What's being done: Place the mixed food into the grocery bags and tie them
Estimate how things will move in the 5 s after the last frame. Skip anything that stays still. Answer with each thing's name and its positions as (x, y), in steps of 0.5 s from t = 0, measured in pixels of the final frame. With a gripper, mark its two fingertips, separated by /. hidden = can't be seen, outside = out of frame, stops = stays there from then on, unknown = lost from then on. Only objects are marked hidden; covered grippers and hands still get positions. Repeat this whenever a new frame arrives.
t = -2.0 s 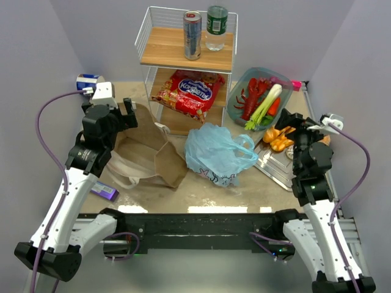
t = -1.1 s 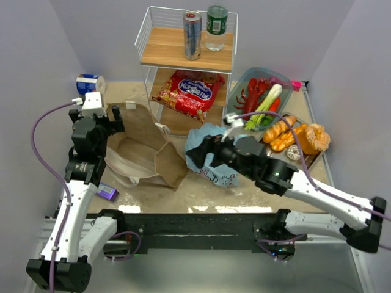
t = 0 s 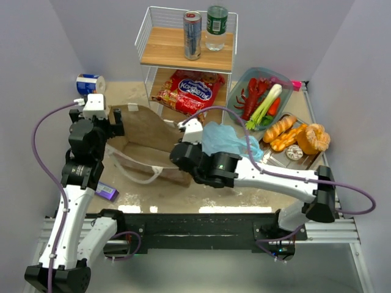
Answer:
brown tote bag: (149, 146) (170, 149) (180, 152) (181, 153) (182, 154) (183, 154) (183, 154) (183, 154) (184, 154) (185, 156) (185, 158)
light blue plastic bag: (227, 153) (244, 149) (249, 146) (249, 145) (249, 144) (250, 144) (251, 144) (251, 144) (252, 145) (251, 145) (252, 148)
red snack packet: (189, 93) (189, 93) (189, 93) (189, 93) (189, 93) (189, 93) (189, 93) (192, 92) (191, 100) (182, 120) (177, 142)
robot's left gripper: (91, 116)/(118, 116) (112, 128)/(135, 132) (142, 139)/(142, 139) (145, 138)/(145, 138) (146, 140)/(146, 140) stops
robot's right gripper: (182, 152)/(182, 152) (217, 147)/(217, 147) (221, 148)/(240, 145) (168, 128)/(191, 112) (168, 111)/(186, 95) (171, 103)/(191, 89) (171, 105)/(190, 90) (181, 97)/(183, 95) (185, 103)/(185, 103) (177, 116)/(177, 116) (179, 133)/(179, 133)

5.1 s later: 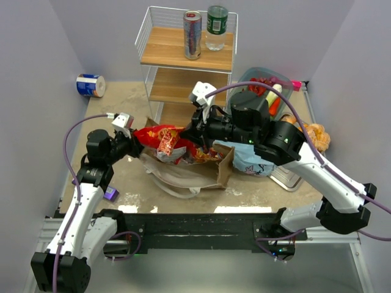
light blue plastic bag: (252, 149) (253, 150) (256, 150) (259, 150) (265, 152) (268, 153) stops
red snack packet: (176, 145) (173, 143) (194, 150) (194, 154) (191, 160) (199, 162) stops
blue and silver drink can: (192, 35) (192, 35) (192, 35) (192, 35) (192, 35) (192, 35) (192, 35) (192, 35) (192, 35) (192, 35) (183, 37)
robot's right gripper: (179, 133)/(179, 133) (178, 128)/(178, 128) (203, 141)/(203, 141) (187, 144)/(187, 144) (193, 142)/(197, 140) (183, 139)/(200, 128) (184, 59)/(209, 54) (180, 61)/(204, 58) (181, 54)/(204, 52) (181, 46)/(200, 46) (178, 43)/(193, 42)

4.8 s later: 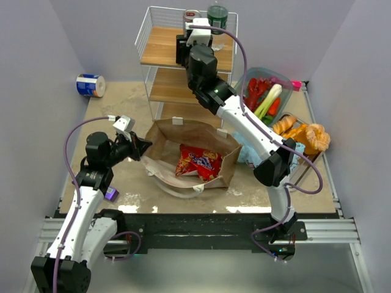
blue and silver drink can: (192, 34) (172, 40) (173, 39) (158, 80) (166, 128) hidden hidden hidden (196, 146) stops
robot's right gripper: (182, 44)/(198, 43) (167, 46)/(181, 41) (160, 53)/(173, 43) (148, 86)/(161, 71) (166, 142)/(176, 131) (196, 152)/(204, 141) (204, 153)/(212, 143) (201, 148)/(214, 134) (195, 110)/(218, 100) (187, 54)/(216, 53) (189, 52)/(217, 56)

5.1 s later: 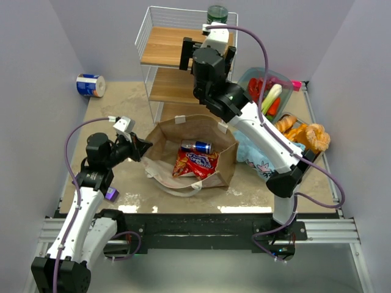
water bottle with green label: (216, 26) (218, 25) (218, 25) (218, 24) (216, 22) (183, 21) (164, 66) (173, 111) (185, 140) (185, 149) (186, 151)
robot's right gripper: (191, 51)/(218, 56) (202, 46)/(228, 54) (206, 35)/(231, 43) (207, 28)/(231, 32) (207, 23)/(224, 23) (177, 26)/(195, 20) (157, 85)/(175, 72) (180, 146)/(191, 134) (205, 165)/(216, 154) (206, 169)/(216, 156) (197, 158)/(212, 144)

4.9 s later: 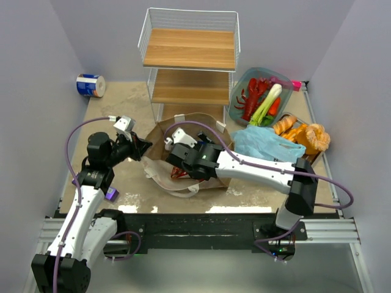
brown tote bag: (188, 153) (188, 153) (187, 152) (181, 146) (169, 143) (148, 140) (127, 136) (120, 136) stops
light blue plastic bag: (268, 153) (268, 153) (268, 153) (268, 153) (267, 153) (265, 153) (265, 153) (265, 153) (265, 153) (263, 153) (251, 151)
red snack packet: (193, 166) (193, 166) (193, 166) (190, 162) (177, 160) (151, 157) (123, 153) (119, 153) hidden (119, 153) (119, 153)
blue and silver drink can: (196, 146) (196, 147) (196, 147) (189, 146) (177, 144) (153, 141) (130, 137) (126, 137) hidden (126, 137) (126, 137)
water bottle with green label: (186, 151) (186, 151) (185, 151) (175, 153) (163, 151) (139, 146) (118, 142) (116, 141) hidden (116, 141) (116, 141)
robot's left gripper: (151, 142)/(151, 142) (151, 142)/(151, 142) (151, 143)/(151, 143) (142, 133)/(142, 133) (127, 136)/(127, 136) (98, 123)/(98, 123) (77, 114)/(79, 113) (81, 85)/(109, 83) (183, 104)/(202, 120) (201, 130)/(214, 147) (200, 127)/(211, 147)
robot's right gripper: (201, 161)/(215, 146) (214, 146)/(237, 139) (202, 164)/(222, 161) (218, 147)/(218, 147) (202, 145)/(202, 145) (171, 144)/(171, 144) (131, 141)/(143, 136) (167, 124)/(188, 115) (241, 130)/(264, 132) (246, 140)/(263, 140) (249, 132)/(249, 132)

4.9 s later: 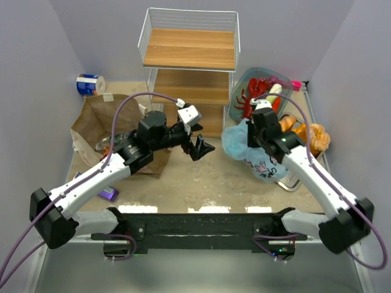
light blue plastic bag: (258, 151) (230, 151) (225, 150) (220, 148) (214, 147) (209, 147) (210, 147) (217, 146) (224, 145) stops
robot's left gripper: (203, 128)/(214, 147) (182, 110)/(195, 126) (199, 126)/(203, 141) (208, 146)/(208, 147) (205, 143)/(205, 143) (209, 146)/(209, 146) (212, 144)/(212, 144) (180, 123)/(196, 130) (189, 143)/(202, 144) (196, 140)/(207, 135) (200, 135)/(210, 129)
robot's right gripper: (251, 138)/(251, 138) (232, 143)/(232, 143) (226, 144)/(226, 144) (223, 140)/(223, 140) (218, 139)/(233, 133) (203, 159)/(217, 148) (203, 155)/(212, 149) (228, 148)/(228, 148) (236, 152)/(236, 152) (238, 155)/(238, 155) (237, 159)/(237, 159)

